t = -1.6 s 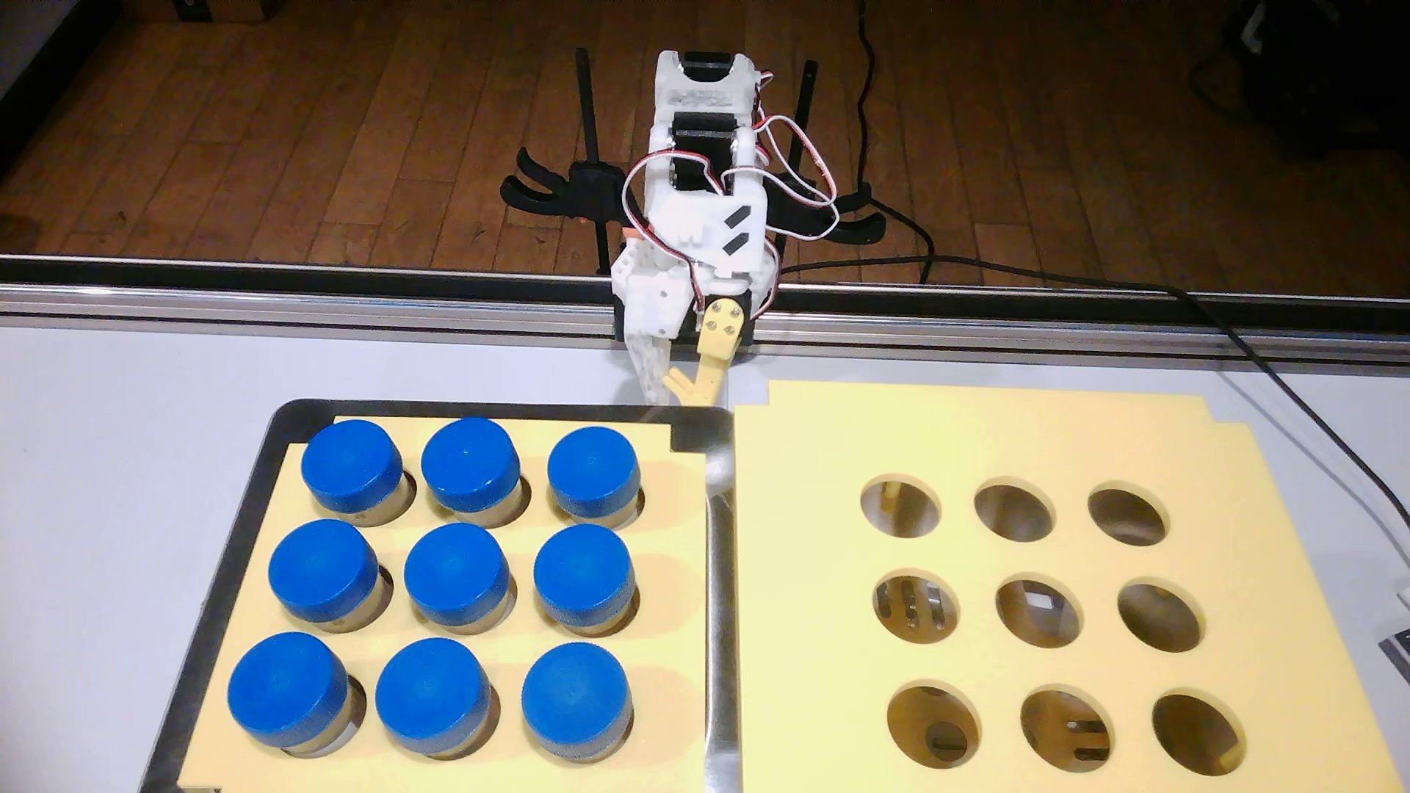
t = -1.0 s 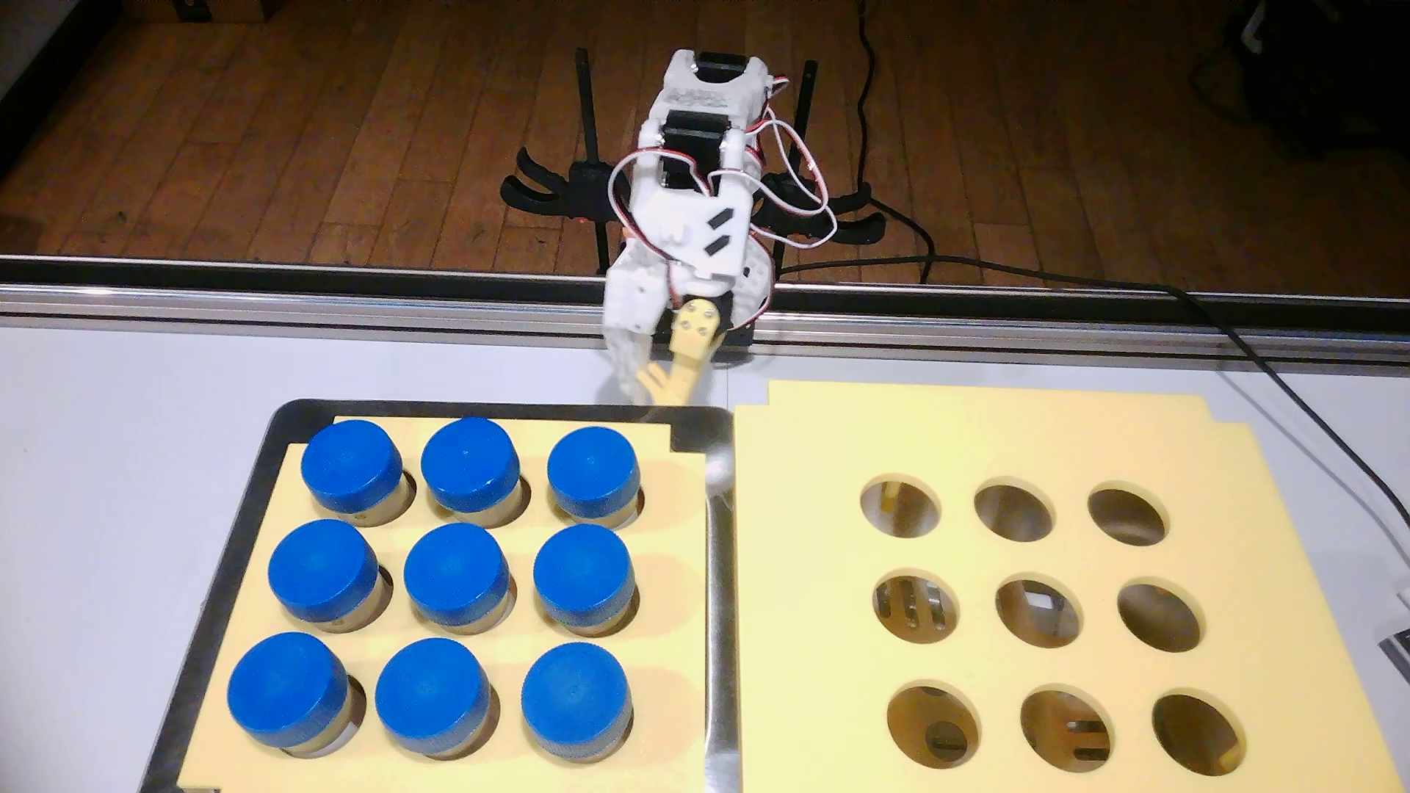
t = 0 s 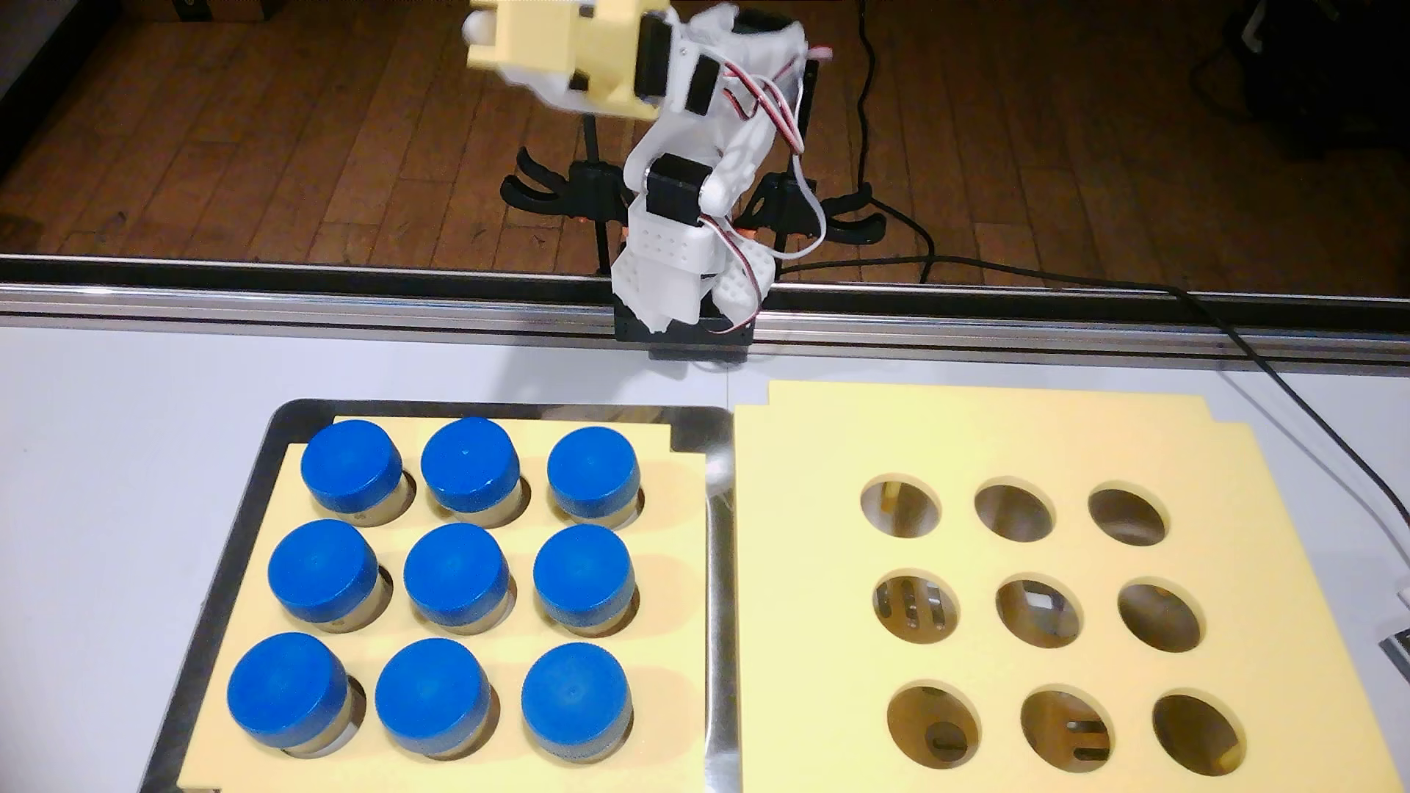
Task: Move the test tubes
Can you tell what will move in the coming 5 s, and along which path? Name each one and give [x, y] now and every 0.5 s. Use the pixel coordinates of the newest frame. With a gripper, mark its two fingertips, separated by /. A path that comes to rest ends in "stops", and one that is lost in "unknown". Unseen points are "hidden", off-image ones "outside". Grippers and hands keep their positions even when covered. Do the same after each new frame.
clear test tube with blue cap: [602, 500] [602, 500] [602, 500] [602, 500] [582, 391] [665, 308] [1161, 326] [1186, 374] [1197, 423] [1157, 479] [1130, 516]
white and yellow gripper: [469, 29]/[476, 48] [524, 276]/[641, 300] [550, 443]/[726, 471] [533, 489]/[692, 520] [503, 358]/[626, 372] [591, 256]/[685, 255] [1154, 271]/[1249, 267] [1181, 349]/[1269, 333] [1195, 427]/[1274, 403] [1153, 504]/[1220, 488] [1094, 546]/[1191, 519]

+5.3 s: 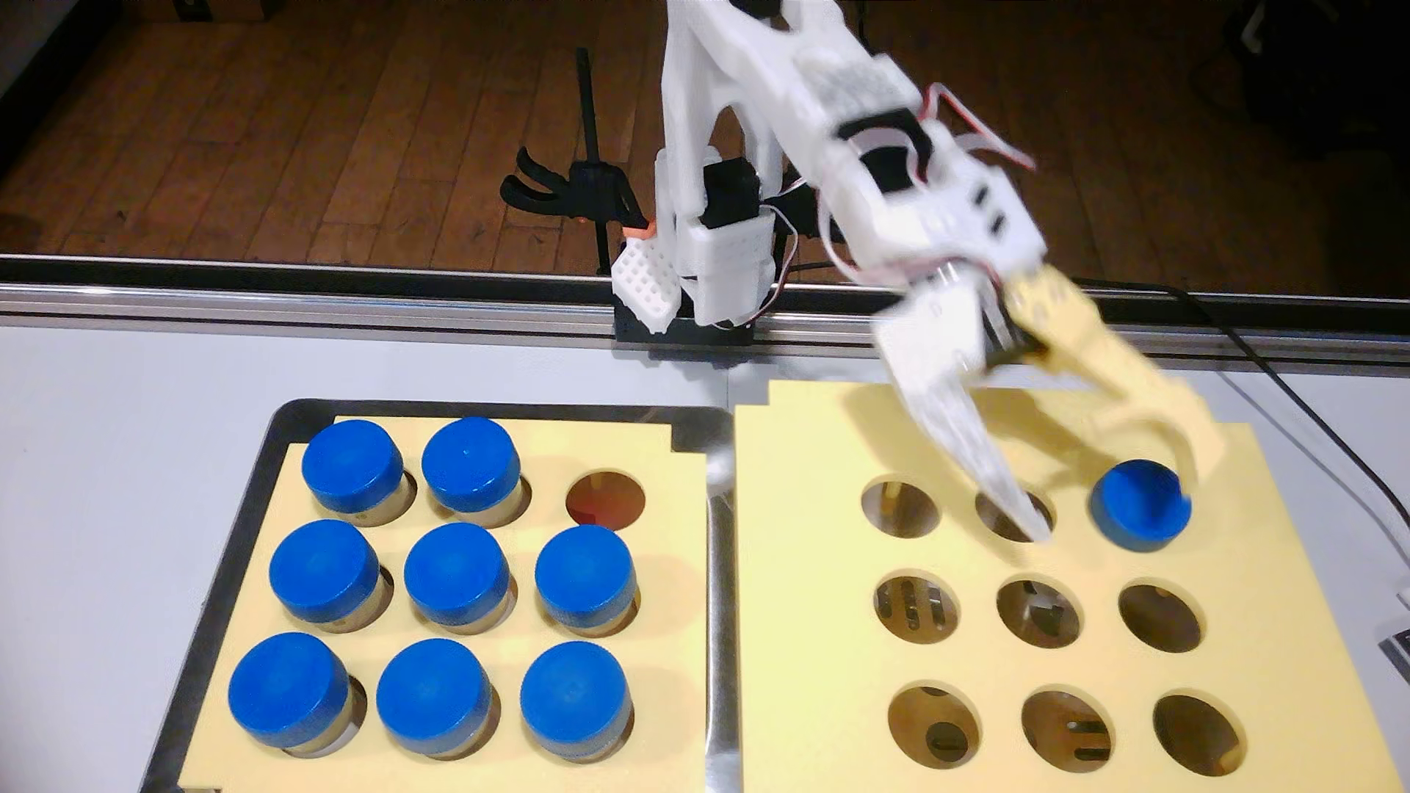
clear test tube with blue cap: [485, 493] [485, 493] [485, 493] [519, 424] [606, 251] [692, 79] [965, 247] [1025, 364] [1022, 431] [1019, 494] [1018, 507]
white and yellow gripper: [1042, 540]/[1196, 489] [520, 308]/[681, 339] [439, 385]/[568, 438] [390, 432]/[500, 498] outside outside [1009, 295]/[1095, 300] [1007, 373]/[1090, 365] [981, 414]/[1095, 396] [949, 442]/[1104, 415] [522, 319]/[667, 343]

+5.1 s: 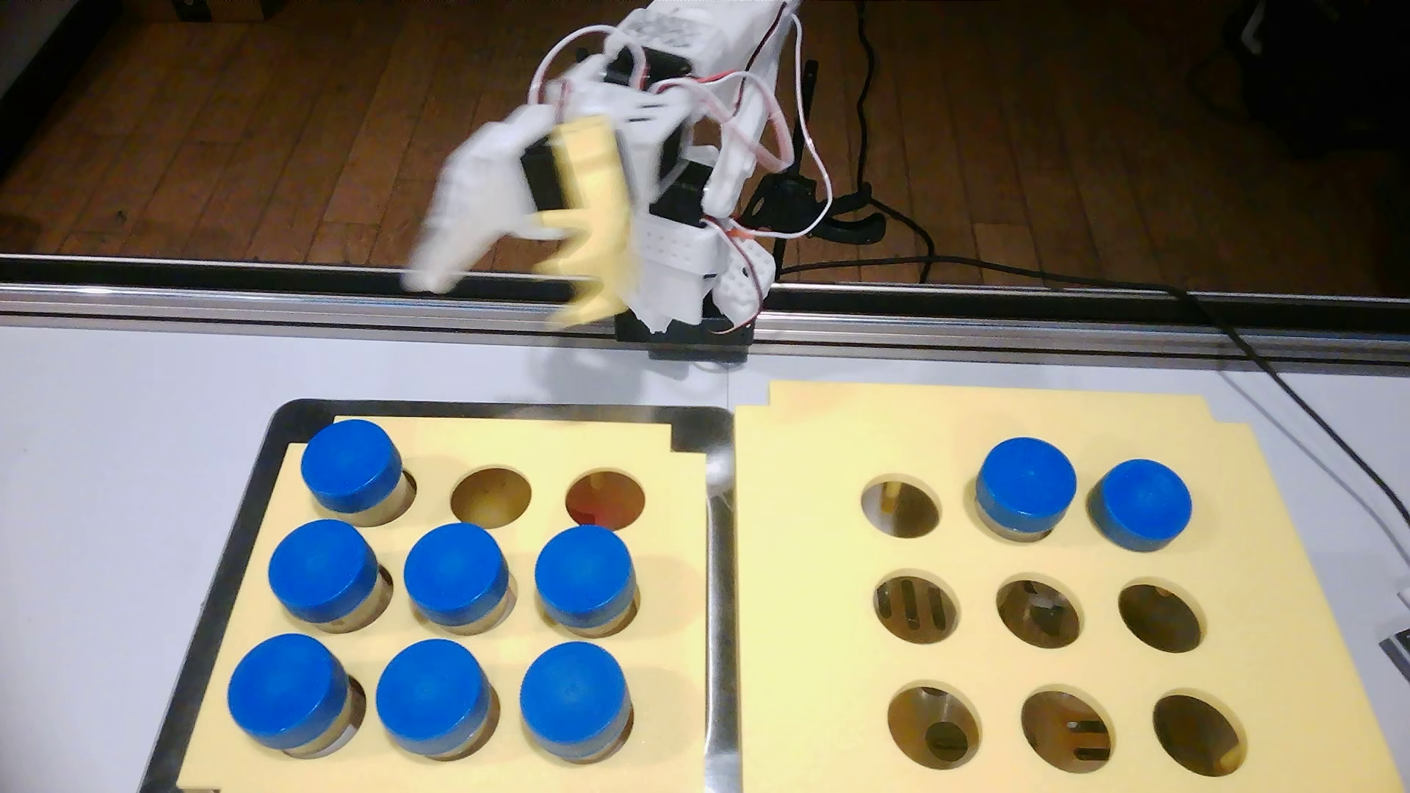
clear test tube with blue cap: [370, 493] [370, 493] [370, 493] [364, 399] [432, 70] [825, 287] [886, 412] [908, 494] stops
white and yellow gripper: [416, 286]/[557, 324] [289, 385]/[394, 482] [293, 442]/[368, 509] [295, 465]/[352, 520] outside [768, 228]/[881, 224] [843, 377]/[944, 376] [831, 465]/[967, 457] [715, 417]/[903, 407] [523, 490]/[665, 521] [513, 582]/[663, 615]

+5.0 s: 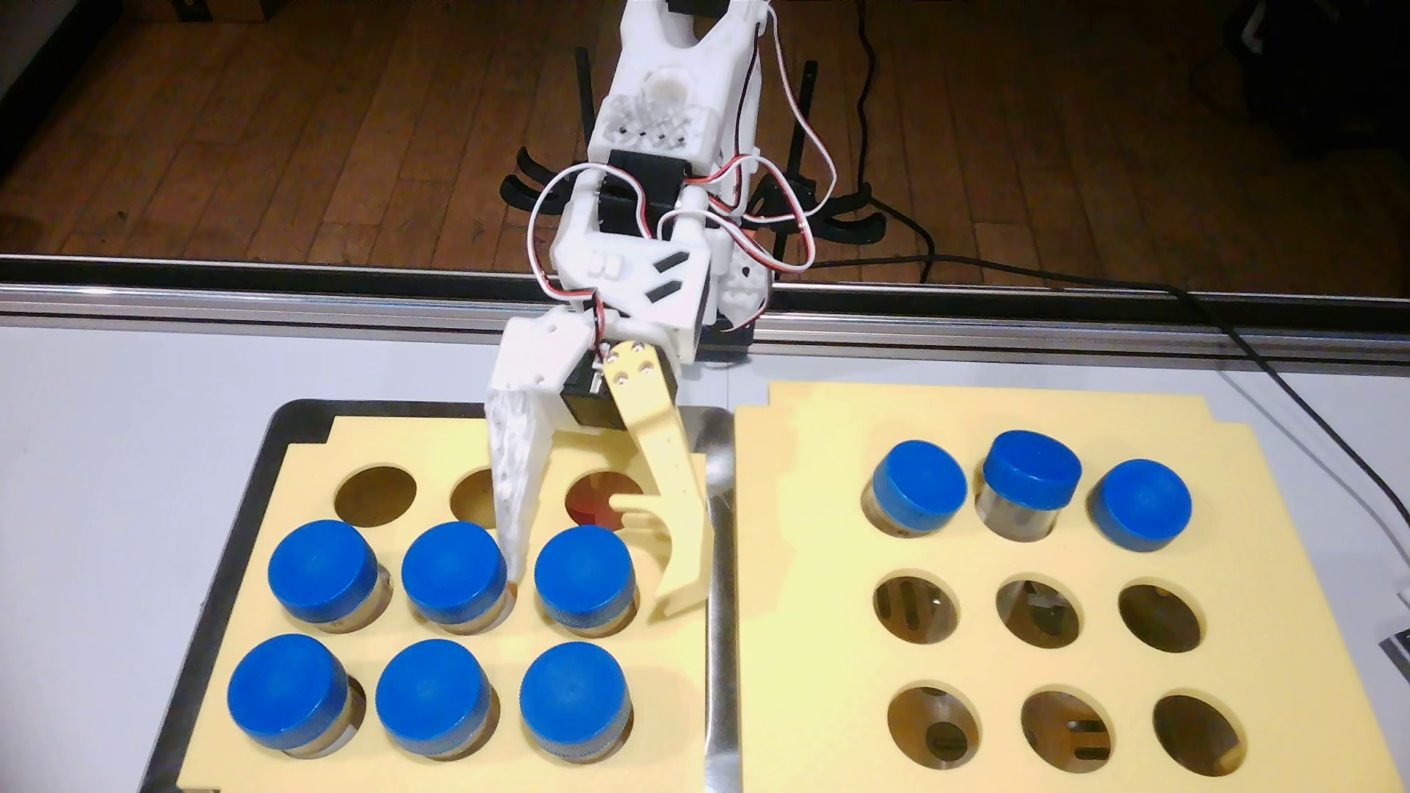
clear test tube with blue cap: [593, 595] [591, 590] [566, 247] [874, 190] [1209, 471] [1170, 579] [1170, 606] stops
clear test tube with blue cap: [469, 593] [469, 593] [469, 593] [469, 593] [469, 593] [469, 593] [469, 593] [469, 593] [469, 593] [469, 593] [549, 571]
white and yellow gripper: [513, 582]/[663, 615] [522, 599]/[606, 626] [465, 121]/[577, 150] outside [1216, 432]/[1307, 427] [1159, 575]/[1249, 549] [1188, 577]/[1309, 515] [524, 363]/[696, 385] [469, 463]/[590, 506] [405, 555]/[505, 598] [477, 565]/[565, 604]

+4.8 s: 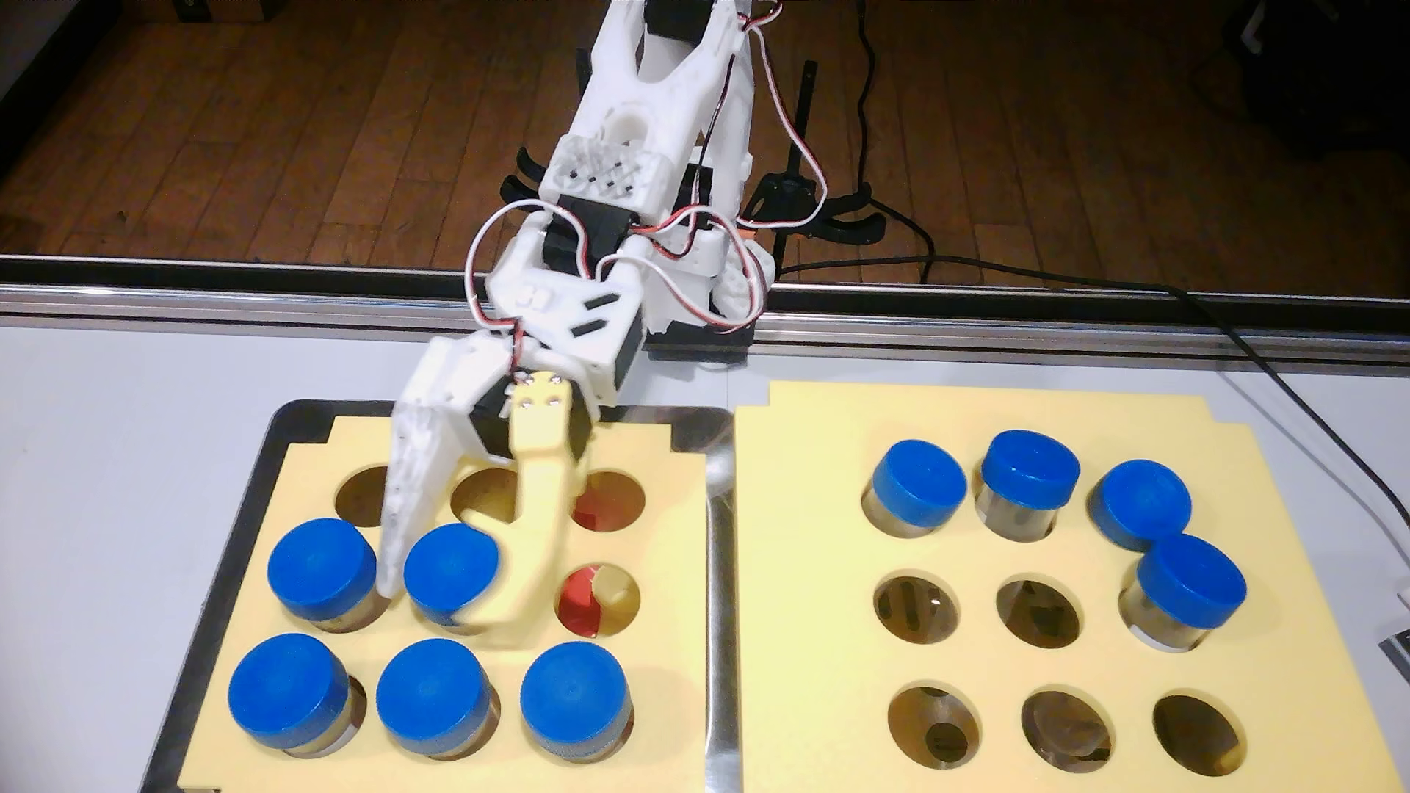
clear test tube with blue cap: [469, 593] [670, 540] [870, 487] [1071, 434] [1060, 522] [1049, 595] [1040, 610] stops
clear test tube with blue cap: [344, 590] [344, 590] [344, 590] [344, 590] [344, 590] [344, 590] [344, 590] [344, 590] [344, 590] [332, 570] [300, 249]
white and yellow gripper: [388, 595]/[474, 639] [611, 520]/[701, 551] [834, 445]/[929, 463] [1057, 370]/[1157, 374] [1039, 502]/[1142, 502] [981, 554]/[1099, 555] [764, 285]/[941, 313] [561, 347]/[718, 389] [362, 491]/[479, 545] [236, 538]/[319, 595] [183, 132]/[269, 172]

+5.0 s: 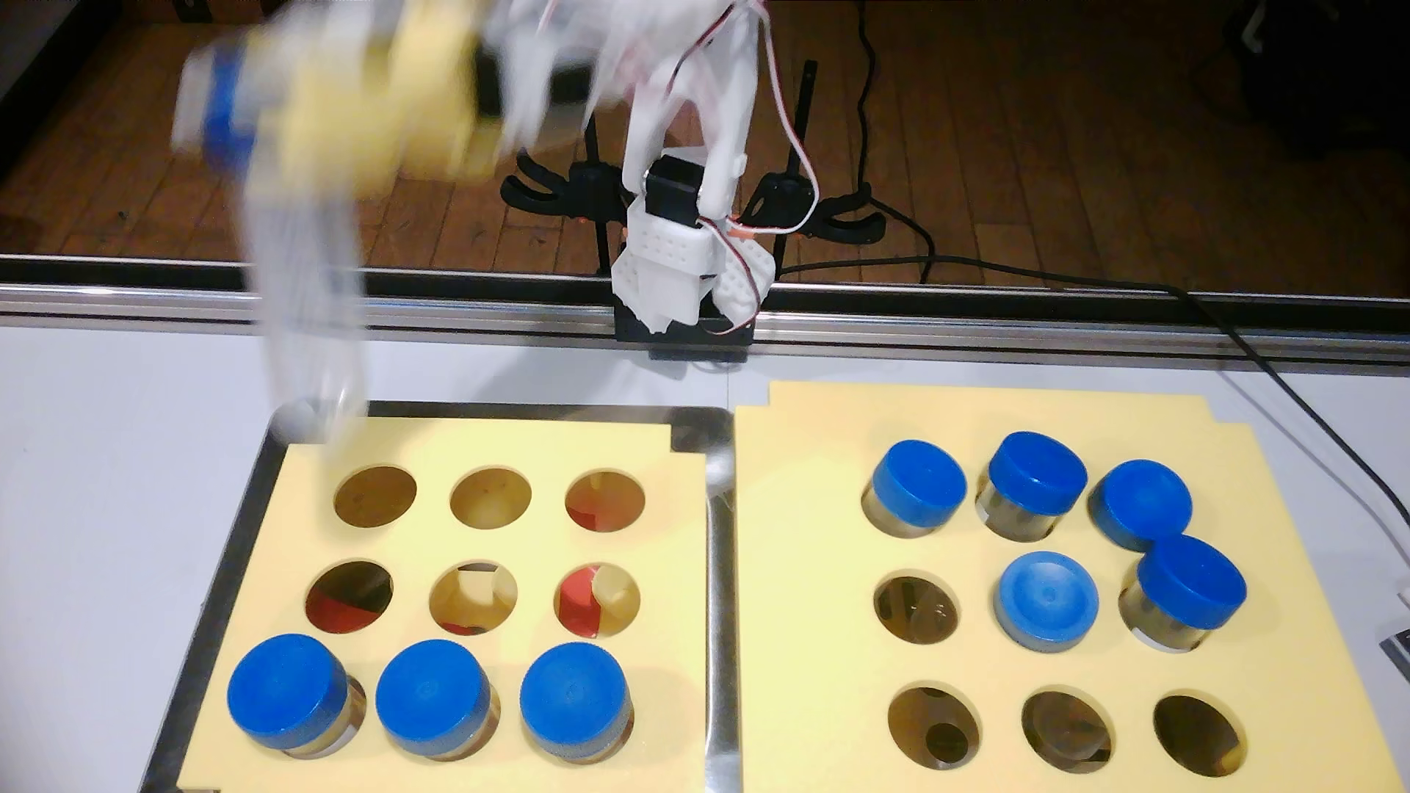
clear test tube with blue cap: [300, 249] [842, 363] [902, 503] [924, 570] [928, 601] stops
clear test tube with blue cap: [584, 714] [584, 714] [584, 714] [584, 714] [584, 714] [582, 709] [579, 697] [575, 686] [729, 488] [1086, 317] [1237, 549]
white and yellow gripper: [183, 132]/[269, 172] [780, 295]/[886, 306] [855, 475]/[961, 477] [888, 570]/[1005, 566] [787, 519]/[933, 518] [600, 415]/[766, 427] [557, 516]/[696, 535] [515, 618]/[627, 644] [646, 423]/[753, 433] [1036, 201]/[1145, 184] [1225, 513]/[1321, 503]

